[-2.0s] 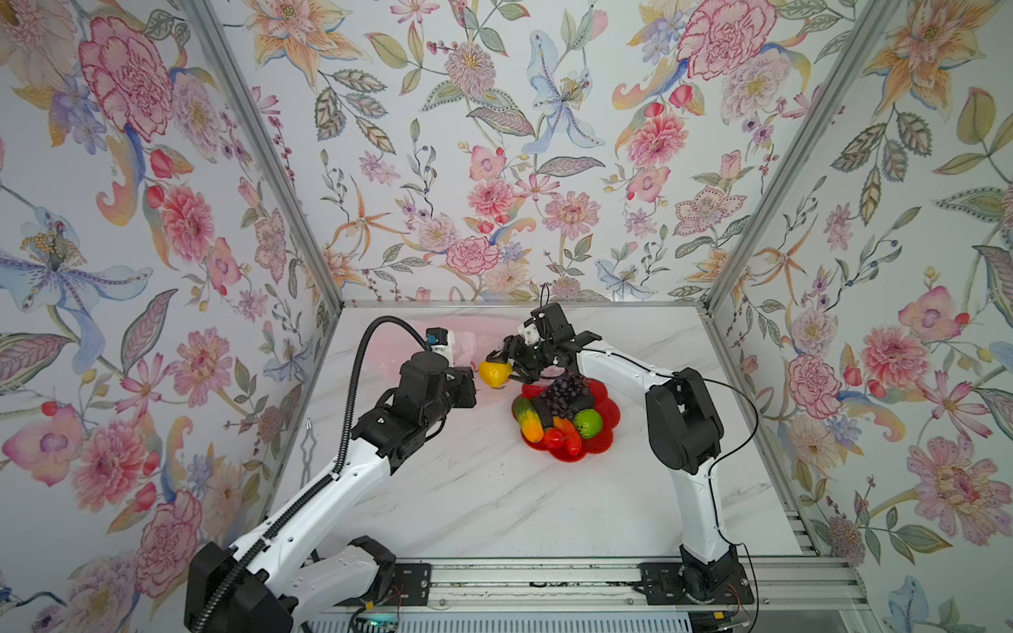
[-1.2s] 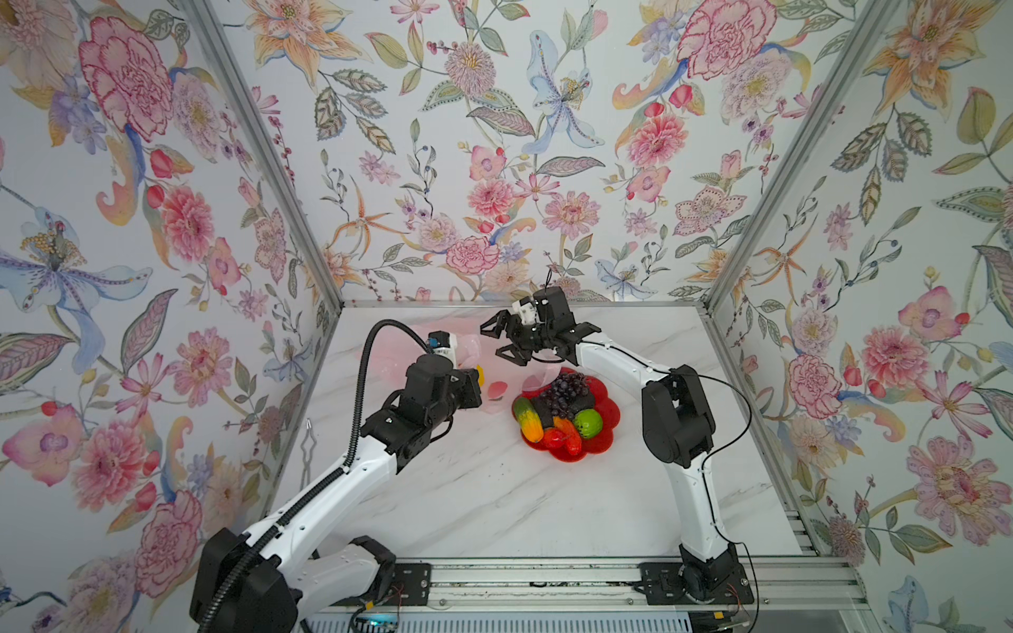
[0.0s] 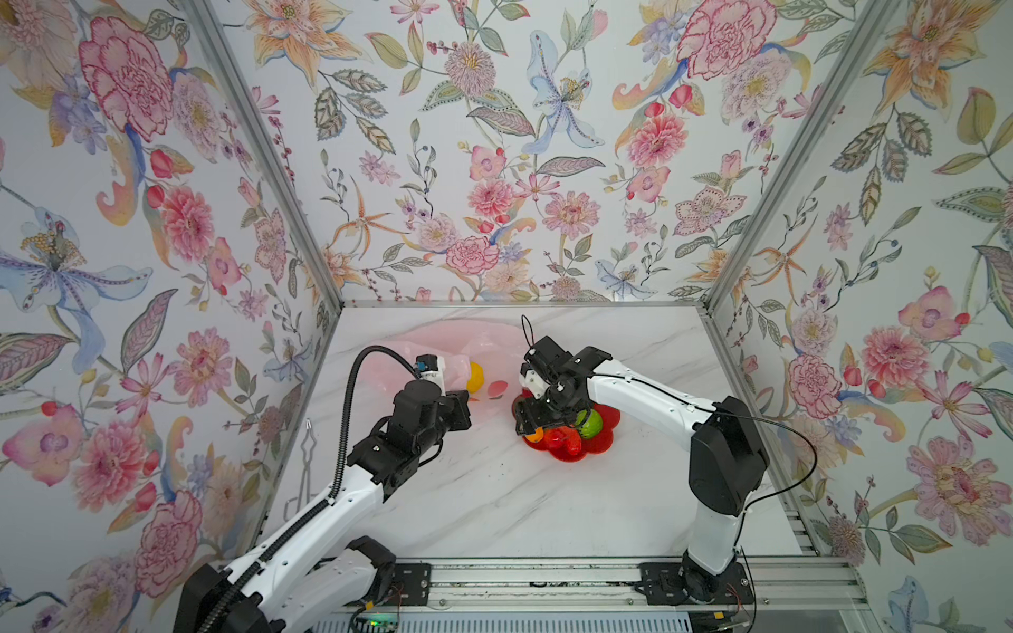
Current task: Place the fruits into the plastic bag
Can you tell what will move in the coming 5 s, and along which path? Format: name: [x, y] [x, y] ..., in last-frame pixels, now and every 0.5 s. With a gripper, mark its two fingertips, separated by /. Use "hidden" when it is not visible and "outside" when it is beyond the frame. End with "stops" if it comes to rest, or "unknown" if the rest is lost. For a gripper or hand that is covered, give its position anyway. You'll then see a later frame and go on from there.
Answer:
green and orange papaya: [527, 419] [527, 419] [527, 419] [513, 402] [484, 387] [475, 385] [475, 372] hidden hidden hidden hidden
robot's right gripper: [518, 432]/[546, 426] [522, 429]/[543, 423] [525, 430]/[538, 426] [517, 409]/[529, 407] [477, 399]/[488, 400] [462, 387]/[474, 390] [450, 355]/[473, 371] [479, 364]/[507, 374] [534, 415]/[571, 414] [544, 439]/[572, 435] [543, 443]/[566, 440]

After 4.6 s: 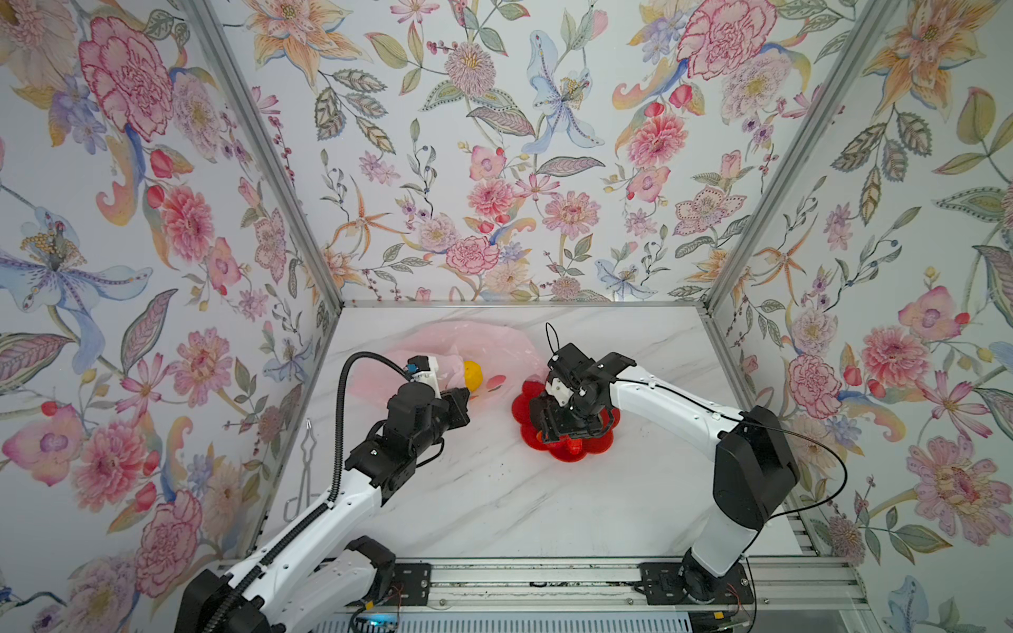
small red fruit: [554, 438] [554, 438] [554, 438] [550, 417] [501, 379] [478, 361] hidden hidden hidden hidden hidden
robot's right gripper: [544, 441]/[570, 437] [544, 443]/[565, 440] [549, 443]/[562, 441] [556, 425]/[569, 425] [497, 381]/[508, 384] [454, 364]/[466, 368] [464, 365]/[481, 371] [522, 402]/[545, 399] [557, 446]/[581, 439] stops

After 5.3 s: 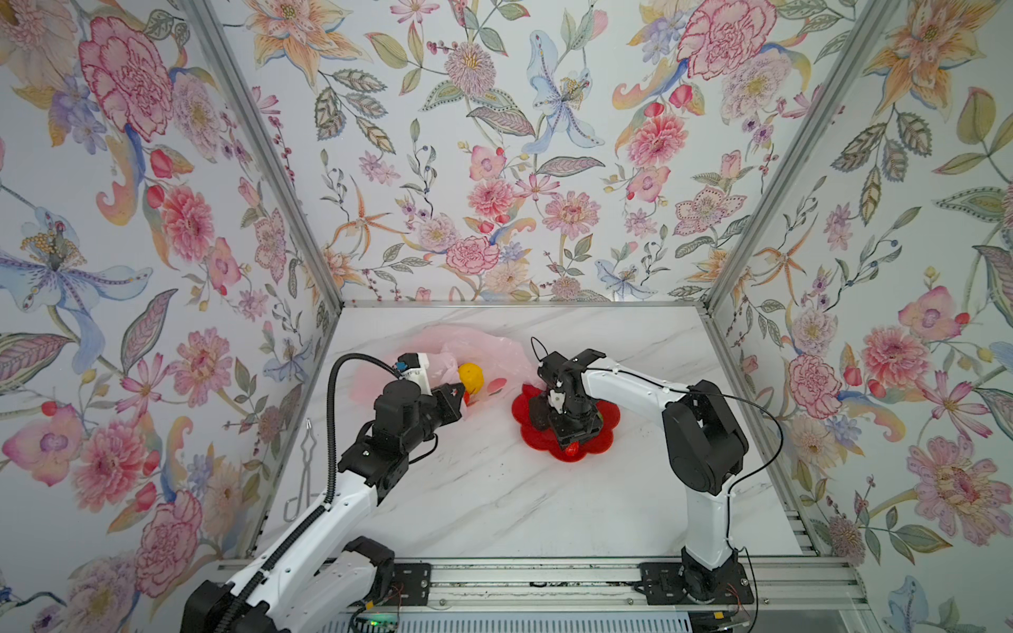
red-orange mango: [568, 435] [573, 429] [529, 404] [487, 398] [479, 393] [473, 398] [465, 404] stops
robot's left gripper: [462, 386]/[463, 386] [463, 386]/[464, 385] [463, 383]/[464, 383] [467, 384]/[468, 384] [478, 397]/[478, 397] [468, 404]/[469, 403] [449, 410]/[450, 410] [456, 408]/[457, 408] [462, 406]/[463, 406] stops
robot's right gripper: [562, 449]/[579, 443] [575, 445]/[587, 442] [541, 418]/[553, 416] [486, 412]/[496, 411] [462, 403]/[473, 403] [440, 388]/[466, 394] [464, 383]/[494, 387] [501, 410]/[540, 406] [537, 427]/[563, 423] [531, 420]/[552, 417] [530, 421]/[552, 417]

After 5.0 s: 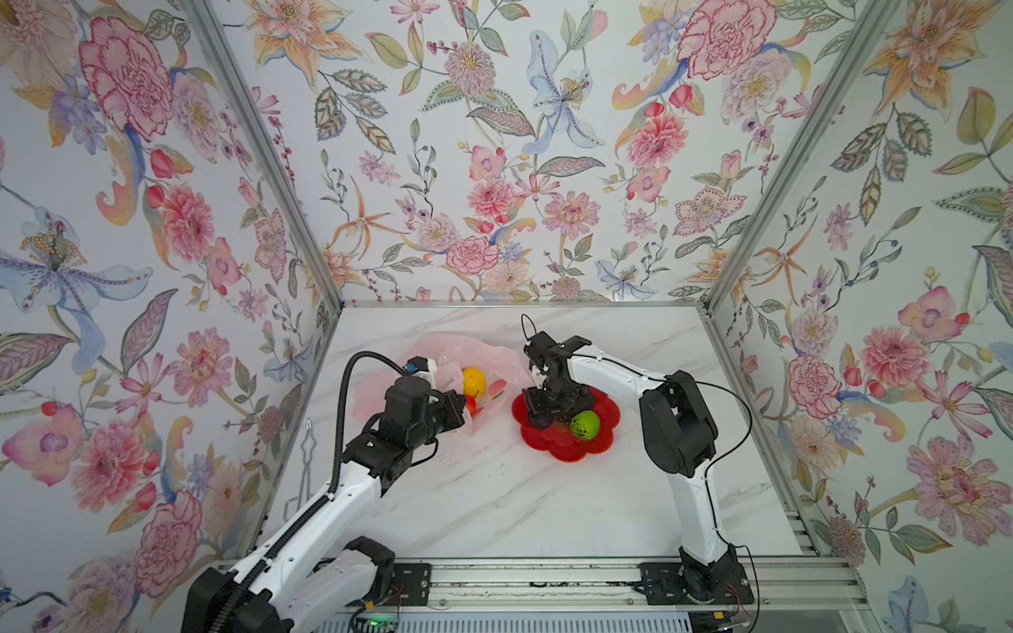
dark avocado: [540, 413] [546, 416] [519, 412] [476, 403] [466, 396] [467, 391] hidden hidden hidden hidden hidden
robot's right gripper: [530, 421]/[552, 417] [540, 427]/[555, 425] [517, 423]/[531, 422] [467, 409]/[480, 409] [435, 414]/[454, 416] [439, 413]/[460, 416] [468, 381]/[499, 382] [533, 354]/[567, 357] [581, 414]/[618, 417] [569, 432]/[602, 422] [570, 432]/[599, 422]

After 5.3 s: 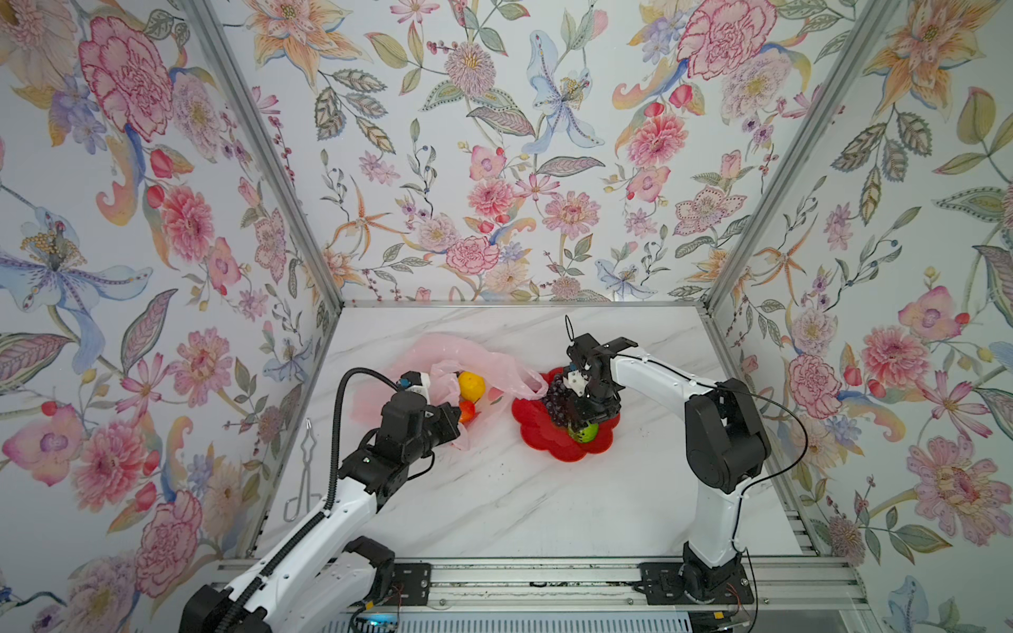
round green fruit: [582, 427] [543, 418] [492, 407] [461, 405] hidden hidden hidden hidden hidden hidden hidden
robot's right gripper: [576, 430]/[593, 423] [569, 409]/[587, 410] [485, 403]/[500, 407] [444, 404]/[459, 411] [428, 396]/[442, 407] [413, 384]/[436, 405] [427, 385]/[452, 404] [462, 389]/[491, 399] [551, 365]/[584, 375] [565, 375]/[596, 389] [556, 374]/[587, 386]

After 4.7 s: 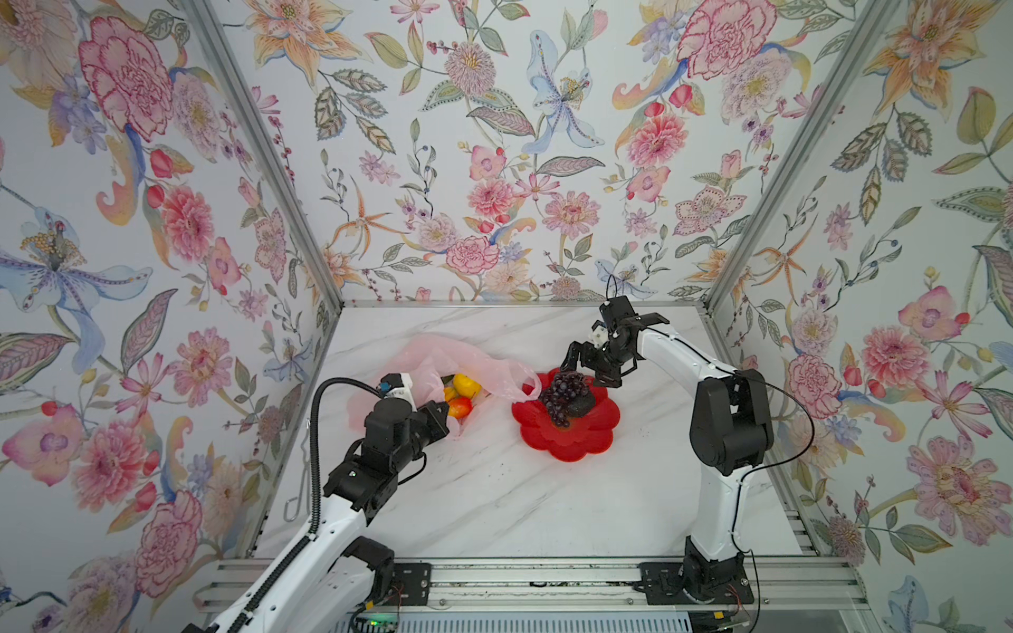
purple grape bunch: [562, 397] [562, 397] [564, 396] [565, 393] [574, 381] [590, 356] [568, 335] [521, 339] [488, 357] [475, 371] [465, 383]
robot's right gripper: [561, 370]/[592, 384] [550, 380]/[580, 391] [548, 384]/[568, 390] [552, 379]/[564, 383] [567, 372]/[576, 378] [583, 339]/[590, 347] [573, 303]/[578, 312] [507, 318]/[513, 326] [460, 356]/[468, 362] [457, 371]/[466, 376] [441, 390]/[451, 392]

